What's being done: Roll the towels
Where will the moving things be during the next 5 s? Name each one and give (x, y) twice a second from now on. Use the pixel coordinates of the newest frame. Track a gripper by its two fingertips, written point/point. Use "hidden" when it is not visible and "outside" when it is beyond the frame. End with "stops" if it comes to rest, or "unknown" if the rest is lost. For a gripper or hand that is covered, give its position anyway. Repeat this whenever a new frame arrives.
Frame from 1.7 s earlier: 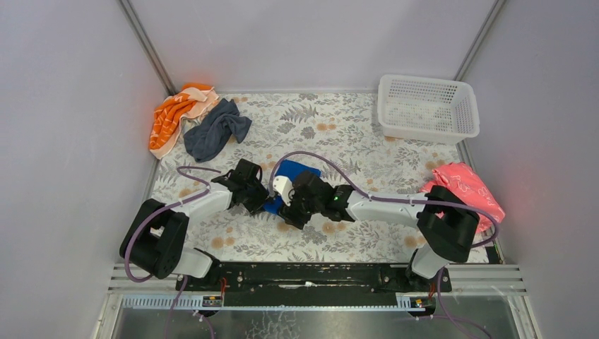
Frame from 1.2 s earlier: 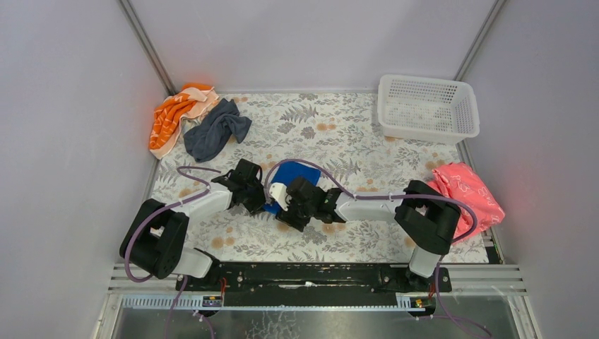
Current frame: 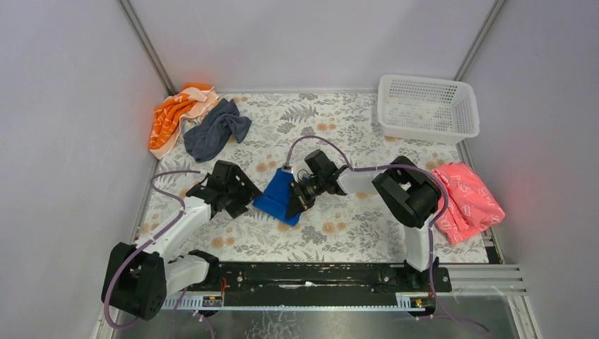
robot's left gripper: (248, 208)/(262, 195) (253, 211)/(267, 199) (258, 209)/(267, 201) (258, 209)/(267, 201) (258, 209)/(267, 200) (251, 208)/(263, 198) (247, 207)/(262, 193) (255, 210)/(267, 199) (260, 206)/(267, 200) stops
robot's right gripper: (287, 218)/(287, 218) (288, 217)/(288, 217) (292, 212)/(297, 209) (284, 222)/(291, 207) (288, 224)/(294, 209) (288, 215)/(288, 215) (285, 216)/(285, 215) (287, 219)/(287, 219) (289, 215)/(294, 211) stops

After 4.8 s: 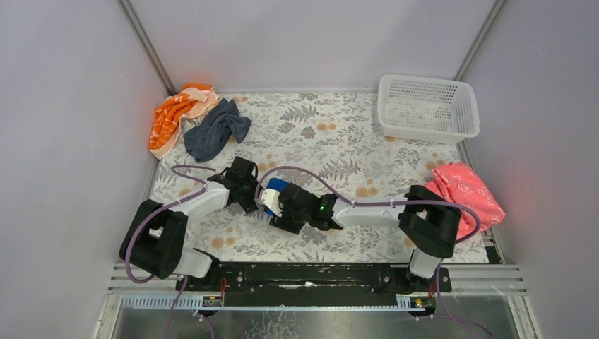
robot's left gripper: (260, 206)/(267, 200) (259, 205)/(268, 198) (245, 203)/(260, 190) (248, 206)/(265, 192) (252, 212)/(266, 200) (259, 208)/(268, 201) (259, 207)/(268, 201) (259, 207)/(268, 200) (252, 205)/(267, 194) (247, 207)/(263, 192) (255, 206)/(270, 191)
robot's right gripper: (284, 226)/(290, 210) (287, 219)/(290, 210) (285, 215)/(287, 212) (281, 219)/(283, 218) (282, 219)/(284, 218) (285, 214)/(291, 209) (280, 221)/(289, 203) (284, 224)/(290, 209) (286, 216)/(289, 211) stops

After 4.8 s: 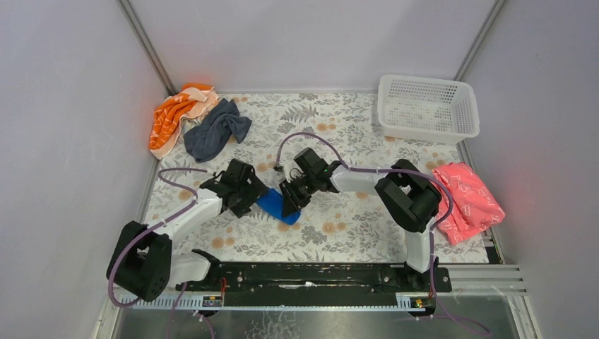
bright blue towel: (278, 205) (279, 206) (280, 206) (283, 206) (285, 206) (285, 206) (285, 206) (286, 206) (288, 205) (299, 199) (328, 176)
robot's left gripper: (251, 208)/(267, 193) (257, 206)/(272, 191) (262, 200)/(272, 190) (268, 197)/(273, 193) (270, 197)/(275, 192) (270, 197)/(275, 192) (270, 197)/(276, 192) (270, 197)/(276, 192) (270, 196)/(277, 191) (262, 189)/(275, 180) (228, 154)/(248, 139)
robot's right gripper: (284, 218)/(287, 216) (286, 217)/(288, 216) (288, 217)/(292, 216) (291, 219)/(302, 208) (281, 223)/(291, 203) (285, 221)/(294, 203) (286, 220)/(295, 200) (286, 221)/(294, 205) (290, 220)/(296, 208) (299, 217)/(307, 207) (325, 183)/(334, 177)

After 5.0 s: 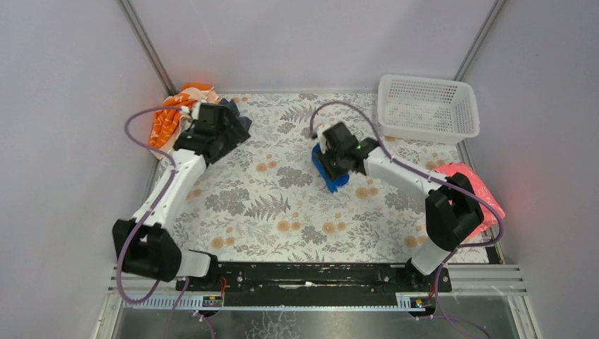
bright blue towel: (330, 169) (373, 132) (404, 105) (396, 111) stops
dark gray towel: (216, 130) (216, 130) (216, 130) (216, 130) (216, 130) (216, 130) (216, 130) (216, 130) (217, 130) (223, 132) (274, 161)
robot's left gripper: (223, 151)/(244, 135) (201, 160)/(226, 147) (196, 162)/(222, 149) (197, 163)/(222, 150) (197, 164)/(222, 151) (197, 164)/(223, 151) (197, 164)/(222, 151) (197, 165)/(222, 151) (193, 154)/(212, 138) (202, 150)/(210, 144) (275, 184)/(281, 182)
robot's right gripper: (327, 176)/(336, 170) (388, 104)/(399, 102) (399, 115)/(409, 113) (387, 116)/(396, 115) (387, 124)/(395, 124) (385, 123)/(397, 123) (384, 119)/(402, 119) (391, 108)/(413, 109) (366, 140)/(382, 144) (355, 143)/(371, 143) (348, 150)/(364, 149)

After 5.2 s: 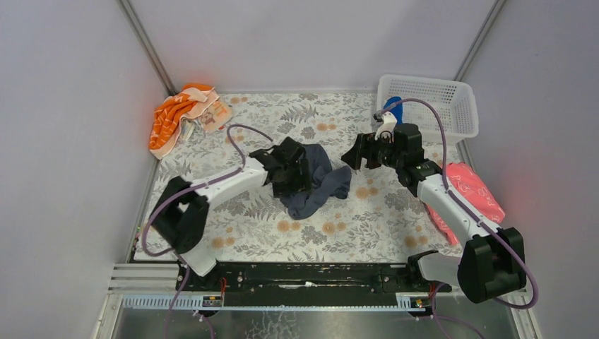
dark gray towel: (312, 182) (312, 182) (312, 183) (312, 183) (311, 180) (290, 183) (280, 184) (276, 172) (275, 156) (267, 171) (264, 176)
robot's left gripper: (291, 195)/(310, 191) (290, 162)/(310, 159) (308, 149)/(317, 148) (315, 151)/(317, 151) (289, 142)/(289, 142) (217, 169)/(217, 169) (212, 175)/(212, 175) (178, 159)/(178, 159) (176, 175)/(176, 175) (181, 175)/(181, 175) (182, 175)/(182, 175)
robot's right gripper: (342, 157)/(359, 155) (342, 169)/(359, 169) (340, 182)/(356, 183) (340, 182)/(356, 183) (338, 186)/(354, 186) (331, 181)/(346, 181) (309, 184)/(323, 183) (338, 135)/(338, 135) (348, 171)/(361, 172) (310, 153)/(325, 150) (292, 152)/(304, 148)

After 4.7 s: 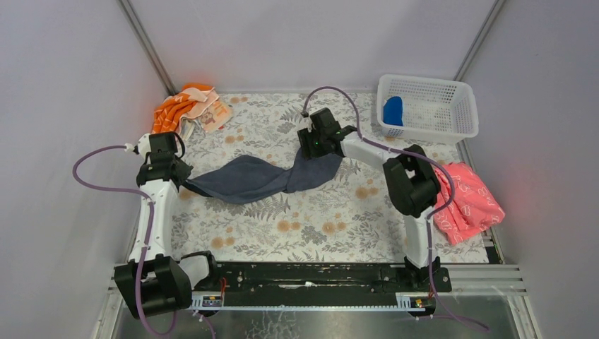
dark gray towel: (264, 176) (264, 176) (264, 176) (280, 177) (295, 179) (295, 179) (295, 179) (295, 179) (293, 176) (276, 139) (269, 140)
robot's left gripper: (181, 175)/(181, 175) (182, 175)/(182, 175) (181, 175)/(181, 175) (180, 175)/(180, 175) (181, 176)/(181, 176) (182, 176)/(182, 176) (182, 176)/(182, 176) (183, 177)/(183, 177) (182, 177)/(182, 177) (161, 133)/(161, 133) (131, 120)/(132, 120)
robot's right gripper: (302, 155)/(316, 152) (292, 152)/(302, 149) (302, 152)/(302, 152) (358, 172)/(358, 172) (366, 184)/(380, 186) (338, 147)/(350, 144) (338, 148)/(347, 143) (336, 148)/(344, 143) (339, 146)/(339, 146) (369, 96)/(369, 96) (394, 102)/(394, 102)

